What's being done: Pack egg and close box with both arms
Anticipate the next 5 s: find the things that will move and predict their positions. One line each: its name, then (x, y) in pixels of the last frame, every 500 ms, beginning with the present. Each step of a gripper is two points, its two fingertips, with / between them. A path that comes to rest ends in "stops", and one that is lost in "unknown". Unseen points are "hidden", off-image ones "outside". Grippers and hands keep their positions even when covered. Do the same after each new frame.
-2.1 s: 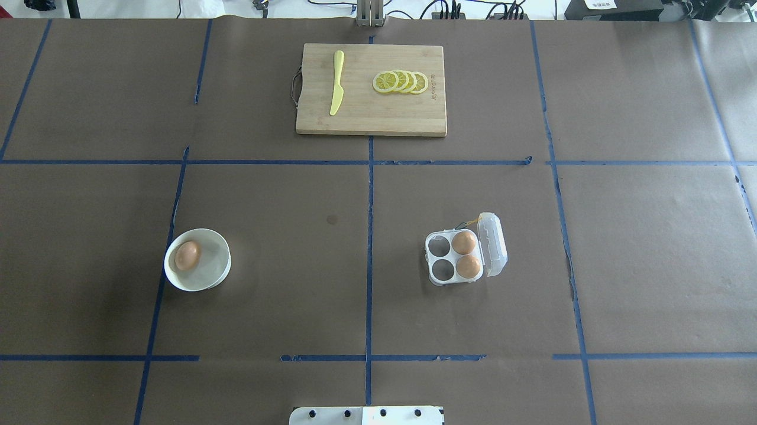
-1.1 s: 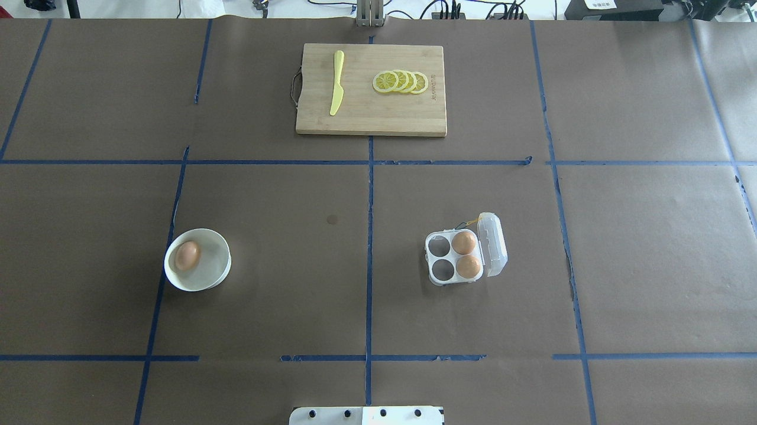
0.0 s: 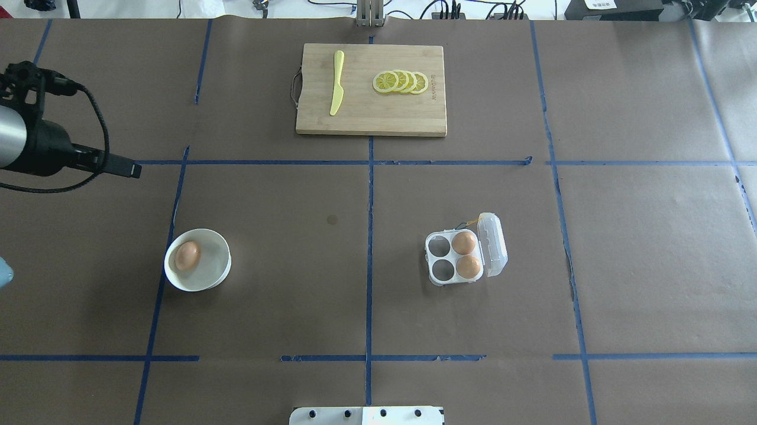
robot's left gripper: (95, 163)/(139, 173) (170, 185)/(211, 186) (172, 213)/(216, 208) (173, 242)/(216, 240) (178, 248)/(213, 246) (175, 249)/(210, 248) (176, 252)/(210, 251) (180, 257)/(214, 257) (185, 258)/(215, 257) stops

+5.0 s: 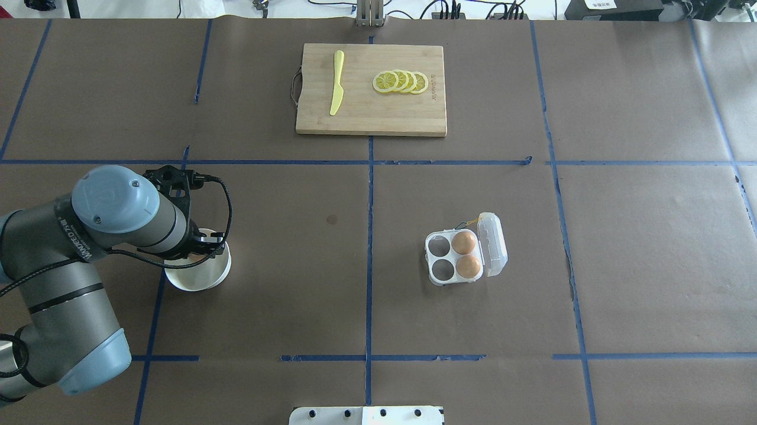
brown egg: (196, 249) (201, 246) (255, 229) (331, 208) (384, 206) (424, 220) (440, 238) (448, 249) (445, 267) stops
robot's left gripper: (188, 254)/(212, 254) (179, 257)/(204, 257) (239, 235)/(264, 234) (321, 210)/(344, 207) (374, 211)/(396, 210) (418, 225)/(440, 226) (430, 244)/(452, 247) (439, 253)/(462, 256) (429, 244)/(474, 250) (394, 207)/(438, 211) (314, 177)/(359, 187)

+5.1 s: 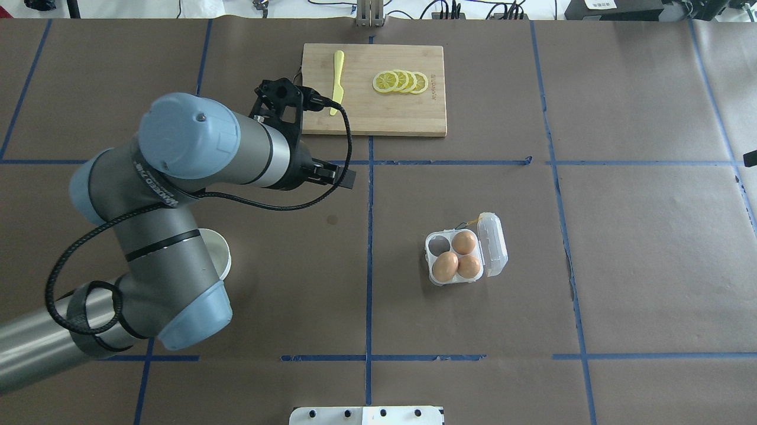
robot's left gripper: (296, 167)/(342, 179) (157, 118)/(206, 135) (44, 78)/(95, 104) (19, 69)/(71, 98) outside/(41, 93) outside/(35, 106) outside outside outside outside outside
robot's right gripper: (741, 162)/outside (647, 196)/(663, 199) (560, 240)/(560, 240) (514, 257)/(514, 257) (440, 256)/(440, 256) (400, 245)/(406, 246) (417, 197)/(457, 203) (515, 154)/(560, 150) (681, 154)/(722, 136) outside outside

